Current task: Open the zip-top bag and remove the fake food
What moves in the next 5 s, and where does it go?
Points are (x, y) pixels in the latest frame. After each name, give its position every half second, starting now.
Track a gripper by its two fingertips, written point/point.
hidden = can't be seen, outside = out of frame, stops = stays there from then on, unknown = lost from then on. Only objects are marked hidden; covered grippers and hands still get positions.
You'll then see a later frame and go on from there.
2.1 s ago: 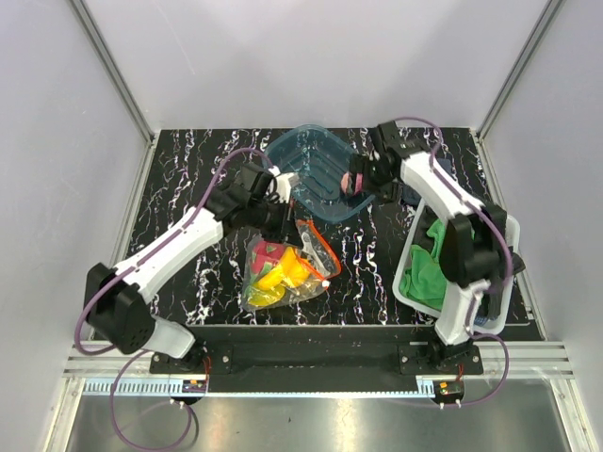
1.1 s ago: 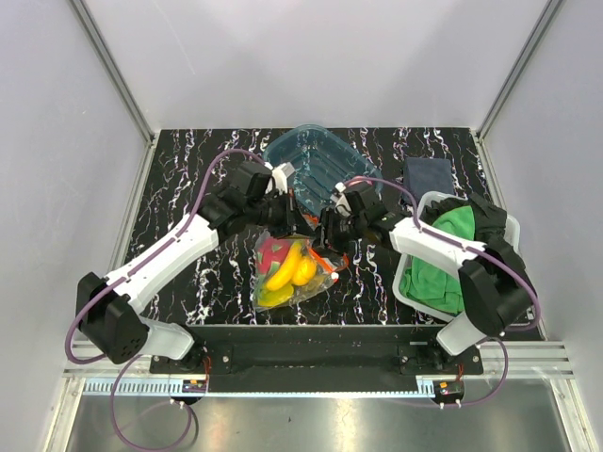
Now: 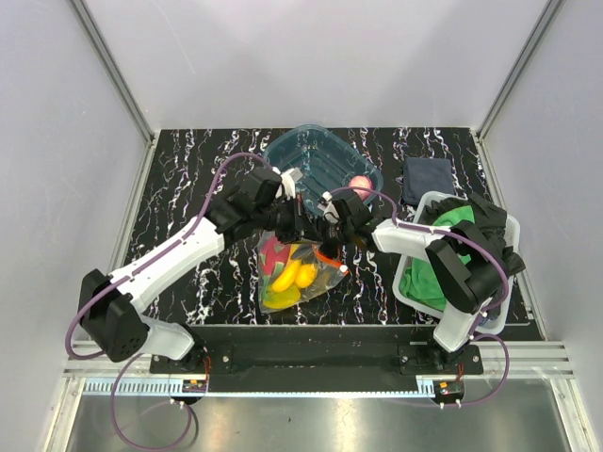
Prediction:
yellow banana: (288, 269) (294, 273) (318, 249) (334, 198) (330, 162) (304, 164) stops
robot's left gripper: (322, 240)/(322, 240) (312, 236)/(312, 236) (301, 238)/(301, 238) (291, 242)/(291, 242) (288, 249)/(288, 249) (286, 255)/(286, 255) (289, 251)/(289, 251) (298, 245)/(298, 245) (314, 248)/(314, 248) (318, 248)/(318, 248) (319, 255)/(319, 255)
robot's right gripper: (295, 260)/(299, 262) (302, 265)/(302, 265) (324, 254)/(325, 254) (352, 185)/(352, 185) (336, 159)/(337, 159) (301, 155)/(315, 161) (316, 189)/(335, 198) (309, 247)/(317, 246) (307, 261)/(313, 261) (307, 270)/(317, 271) (298, 273)/(320, 276)

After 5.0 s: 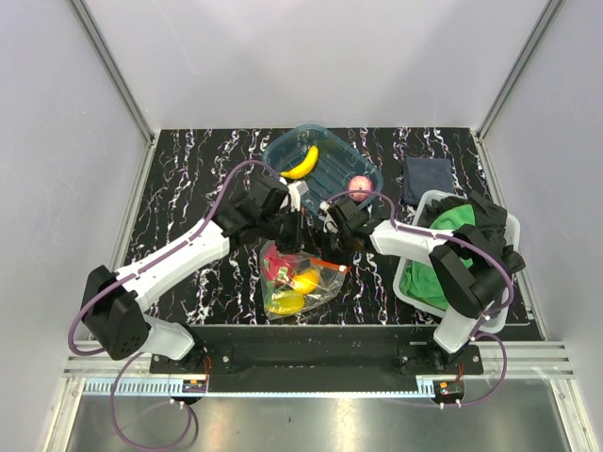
yellow lemon: (305, 281) (305, 281) (309, 280) (320, 277) (321, 253) (331, 195) (330, 202) (335, 206) (337, 207) (337, 207) hidden
robot's left gripper: (318, 254)/(318, 254) (319, 257)/(319, 257) (319, 257)/(319, 257) (316, 248)/(316, 248) (302, 251)/(302, 251) (295, 256)/(295, 256) (294, 261)/(294, 261) (297, 256)/(297, 256) (303, 248)/(303, 248) (313, 237)/(313, 237) (318, 234)/(318, 234)
robot's right gripper: (299, 272)/(321, 275) (298, 276)/(316, 278) (302, 274)/(319, 275) (314, 272)/(331, 271) (315, 251)/(333, 248) (324, 187)/(345, 187) (322, 196)/(341, 195) (321, 204)/(346, 203) (333, 223)/(357, 223) (313, 247)/(322, 248) (300, 257)/(307, 259)

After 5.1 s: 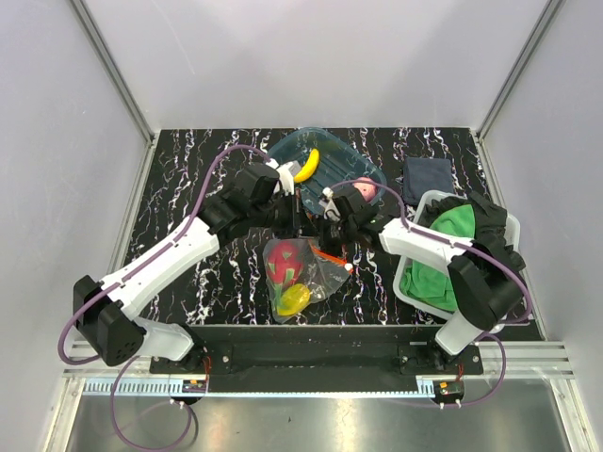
yellow starfruit: (293, 299) (295, 299) (295, 299) (294, 293) (293, 293) (292, 294) (291, 296) (289, 297) (291, 294) (305, 278) (331, 232)
robot's left gripper: (318, 234)/(318, 234) (323, 237)/(323, 237) (326, 245)/(326, 245) (326, 250)/(326, 250) (322, 251)/(322, 251) (323, 253)/(323, 253) (324, 255)/(324, 255) (325, 257)/(325, 257) (324, 257)/(324, 257) (314, 257)/(314, 257) (309, 257)/(309, 257)
robot's right gripper: (297, 259)/(305, 261) (290, 273)/(307, 278) (285, 276)/(302, 279) (290, 274)/(292, 274) (294, 273)/(294, 273) (296, 284)/(311, 284) (292, 290)/(313, 292) (289, 289)/(302, 293) (293, 286)/(301, 288) (308, 273)/(317, 272) (334, 234)/(345, 231)

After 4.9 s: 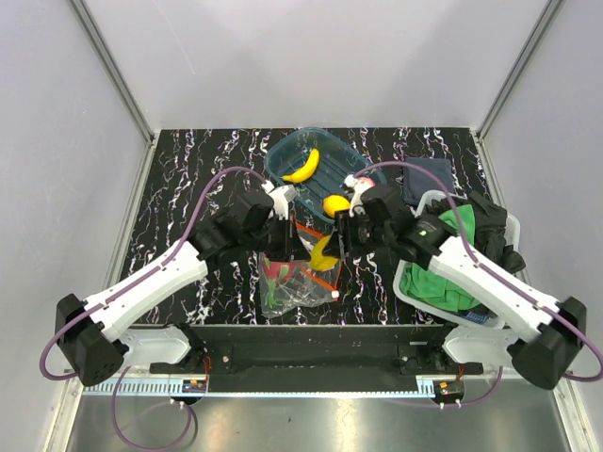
yellow starfruit: (324, 253) (348, 178) (343, 165) (346, 175) stops
red and green dragon fruit: (276, 271) (276, 273) (276, 273) (276, 273) (277, 269) (282, 268) (290, 267) (289, 266) (289, 266) (288, 266) (283, 265)
robot's left gripper: (310, 257)/(310, 257) (307, 263)/(307, 263) (308, 269)/(308, 269) (308, 270)/(308, 270) (313, 264)/(313, 264) (320, 252)/(320, 252) (332, 242)/(332, 242) (333, 242)/(333, 242) (333, 242)/(333, 242) (333, 241)/(333, 241) (336, 247)/(336, 247)
robot's right gripper: (326, 251)/(336, 248) (351, 175)/(363, 176) (344, 161)/(354, 164) (338, 164)/(360, 171) (345, 198)/(369, 205) (327, 251)/(336, 253) (315, 256)/(323, 258) (298, 261)/(311, 266) (305, 271)/(314, 273) (292, 277)/(307, 279) (290, 268)/(303, 271)

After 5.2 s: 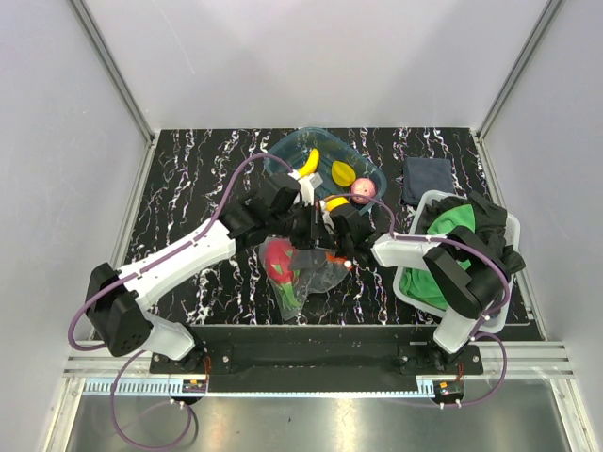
robot's left gripper: (336, 248)/(336, 248) (334, 251)/(334, 251) (329, 251)/(329, 251) (339, 249)/(339, 249) (341, 250)/(341, 250) (342, 250)/(342, 250) (340, 248)/(340, 248) (322, 241)/(322, 241) (322, 245)/(322, 245) (327, 247)/(327, 247) (326, 251)/(326, 251)
robot's right gripper: (292, 268)/(300, 270) (300, 270)/(300, 270) (298, 273)/(303, 274) (293, 282)/(306, 283) (296, 273)/(302, 274) (303, 273)/(303, 273) (314, 273)/(314, 273) (317, 266)/(317, 266) (304, 272)/(312, 271) (297, 272)/(308, 272) (304, 270)/(304, 270)

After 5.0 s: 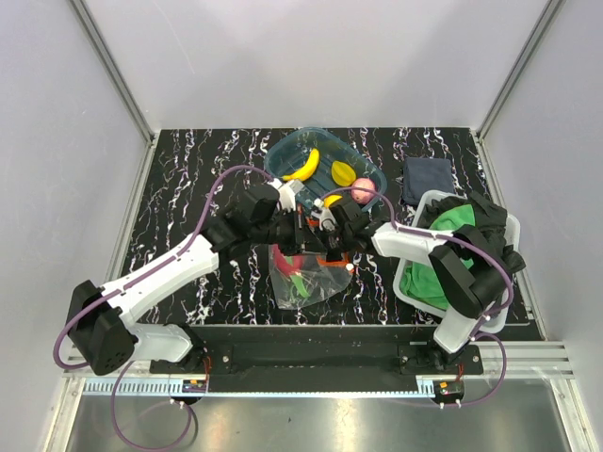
clear zip-top bag with orange zipper: (308, 267) (306, 267) (304, 268) (303, 270) (302, 271) (301, 272) (305, 278) (309, 275) (312, 268) (306, 271) (305, 285)
red and green dragon fruit: (289, 263) (287, 264) (284, 265) (283, 266) (282, 268) (285, 269) (296, 276) (303, 271) (305, 258) (305, 261) (307, 277)
robot's left gripper: (326, 251)/(326, 251) (313, 244)/(313, 244) (318, 249)/(318, 249) (323, 253)/(323, 253) (325, 253)/(325, 253) (319, 258)/(319, 258) (303, 257)/(303, 257) (313, 262)/(313, 262) (306, 285)/(306, 285) (279, 274)/(279, 274) (290, 274)/(290, 274)
robot's right gripper: (303, 271)/(303, 271) (308, 265)/(308, 265) (295, 280)/(304, 280) (293, 286)/(299, 286) (289, 290)/(295, 290) (293, 288)/(293, 288) (304, 289)/(304, 289) (303, 275)/(303, 275) (303, 261)/(303, 261) (303, 262)/(303, 262) (300, 282)/(300, 282)

